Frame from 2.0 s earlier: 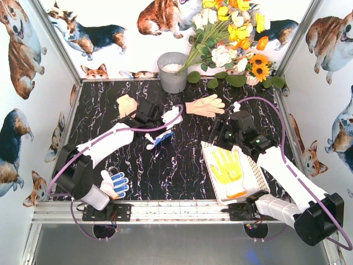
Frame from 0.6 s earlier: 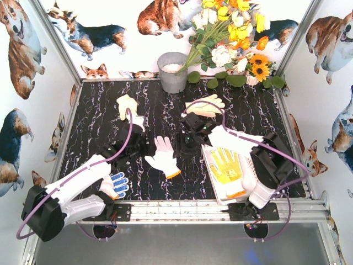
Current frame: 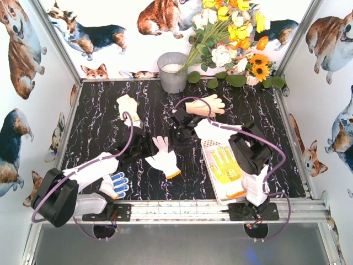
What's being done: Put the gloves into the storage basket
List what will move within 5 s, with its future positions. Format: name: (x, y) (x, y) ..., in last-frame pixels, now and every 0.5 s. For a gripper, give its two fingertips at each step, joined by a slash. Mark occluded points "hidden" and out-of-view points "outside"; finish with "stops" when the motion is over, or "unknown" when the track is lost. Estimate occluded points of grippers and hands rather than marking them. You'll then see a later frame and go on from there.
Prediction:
blue-dotted white glove with orange cuff: (114, 185) (114, 185) (114, 185) (114, 185) (114, 185) (114, 185) (117, 182) (139, 162) (159, 146) (166, 151) (173, 155)
robot's left gripper: (151, 151)/(158, 150) (151, 153)/(156, 152) (158, 151)/(161, 150) (158, 150)/(167, 149) (129, 158)/(146, 151) (102, 183)/(116, 171) (109, 182)/(112, 180) (133, 153)/(133, 153) (158, 136)/(158, 136) (165, 134)/(165, 134) (157, 154)/(159, 153)
robot's right gripper: (169, 151)/(175, 151) (172, 151)/(173, 151) (176, 157)/(176, 157) (181, 158)/(182, 158) (178, 139)/(187, 139) (194, 137)/(202, 138) (199, 134)/(208, 136) (198, 135)/(206, 136) (173, 140)/(180, 140) (168, 139)/(168, 139) (173, 145)/(173, 145)

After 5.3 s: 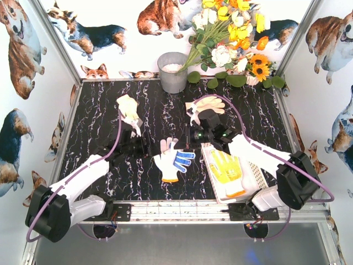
blue-dotted white glove with orange cuff: (178, 158) (178, 155) (179, 152) (178, 147) (171, 141) (162, 146) stops
robot's left gripper: (152, 154)/(161, 152) (160, 150)/(166, 151) (170, 147)/(173, 148) (176, 142)/(176, 142) (173, 149)/(173, 148) (158, 159)/(166, 154) (158, 155)/(163, 152) (159, 156)/(163, 154) (157, 158)/(161, 156) stops
robot's right gripper: (175, 147)/(175, 147) (183, 142)/(183, 142) (184, 142)/(184, 142) (183, 135)/(183, 135) (162, 124)/(164, 124) (171, 129)/(180, 128) (169, 148)/(175, 150) (167, 158)/(173, 159) (168, 166)/(174, 164) (167, 165)/(170, 164) (167, 165)/(170, 164)

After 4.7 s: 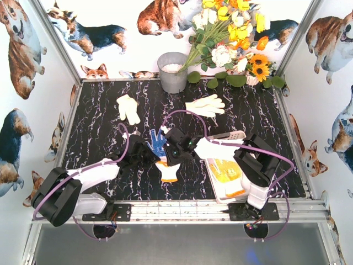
blue-dotted white glove with orange cuff: (160, 147) (159, 147) (159, 147) (160, 144) (161, 140) (162, 137) (168, 132) (174, 127) (177, 126) (171, 135) (167, 142)
robot's left gripper: (160, 159)/(160, 159) (159, 158)/(159, 158) (158, 158)/(158, 158) (158, 158)/(158, 158) (157, 157)/(157, 157) (157, 142)/(157, 142) (165, 125)/(165, 125) (172, 111)/(172, 111) (174, 126)/(174, 126) (165, 138)/(165, 138) (162, 145)/(162, 145)
robot's right gripper: (168, 164)/(169, 164) (166, 166)/(170, 164) (164, 164)/(168, 161) (162, 165)/(166, 162) (165, 162)/(165, 162) (169, 142)/(169, 142) (177, 131)/(177, 131) (183, 115)/(183, 115) (182, 131)/(182, 131) (173, 145)/(173, 145) (172, 150)/(172, 150)

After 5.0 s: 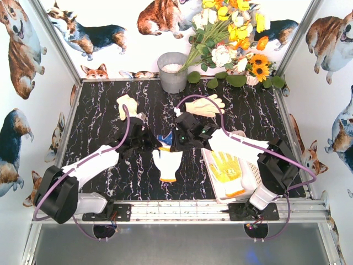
blue-dotted white glove with orange cuff: (167, 142) (166, 144) (167, 150) (167, 152) (167, 155) (168, 157) stops
robot's left gripper: (162, 145)/(162, 145) (162, 151)/(162, 151) (164, 161)/(164, 161) (163, 165)/(163, 165) (162, 172)/(162, 172) (162, 175)/(163, 175) (151, 165)/(164, 162) (154, 146)/(168, 144) (153, 165)/(166, 162) (157, 172)/(162, 170) (159, 173)/(163, 172)
robot's right gripper: (172, 150)/(172, 150) (171, 151)/(171, 151) (173, 162)/(173, 162) (173, 166)/(173, 166) (173, 171)/(173, 171) (174, 176)/(174, 176) (170, 173)/(178, 171) (180, 165)/(190, 166) (180, 164)/(189, 165) (179, 165)/(182, 166) (177, 163)/(178, 163)

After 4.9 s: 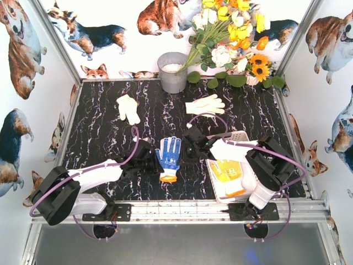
robot's left gripper: (160, 173)/(164, 172) (156, 156)/(165, 154) (162, 142)/(167, 142) (164, 141)/(167, 141) (165, 140)/(166, 140) (166, 140)/(166, 140) (165, 139)/(165, 139) (161, 138)/(161, 138) (161, 138)/(161, 138) (159, 139)/(164, 138) (155, 155)/(161, 153)
robot's right gripper: (177, 164)/(179, 164) (178, 159)/(183, 160) (182, 145)/(188, 146) (176, 141)/(181, 141) (175, 139)/(178, 139) (173, 138)/(176, 139) (173, 138)/(173, 138) (170, 135)/(170, 135) (169, 135)/(169, 135) (168, 135)/(173, 136) (172, 147)/(176, 148)

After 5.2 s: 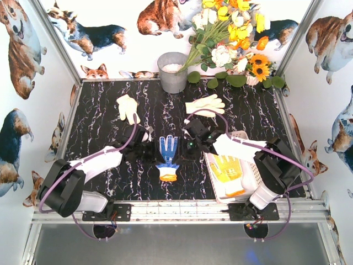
blue-dotted white glove with orange cuff: (168, 158) (168, 158) (168, 158) (168, 158) (169, 158) (171, 154) (172, 153) (173, 154) (175, 154) stops
robot's left gripper: (162, 163)/(165, 163) (166, 169)/(168, 168) (166, 170)/(168, 169) (166, 170)/(168, 169) (165, 170)/(167, 170) (163, 161)/(169, 164) (168, 160)/(175, 170) (171, 161)/(176, 171) (175, 165)/(175, 165) stops
robot's right gripper: (173, 162)/(176, 163) (170, 170)/(172, 170) (172, 173)/(177, 174) (170, 176)/(176, 178) (172, 178)/(173, 179) (174, 168)/(174, 168) (176, 162)/(176, 163) (176, 161)/(176, 161) (176, 159)/(178, 160) (177, 152)/(186, 160) (171, 149)/(180, 159)

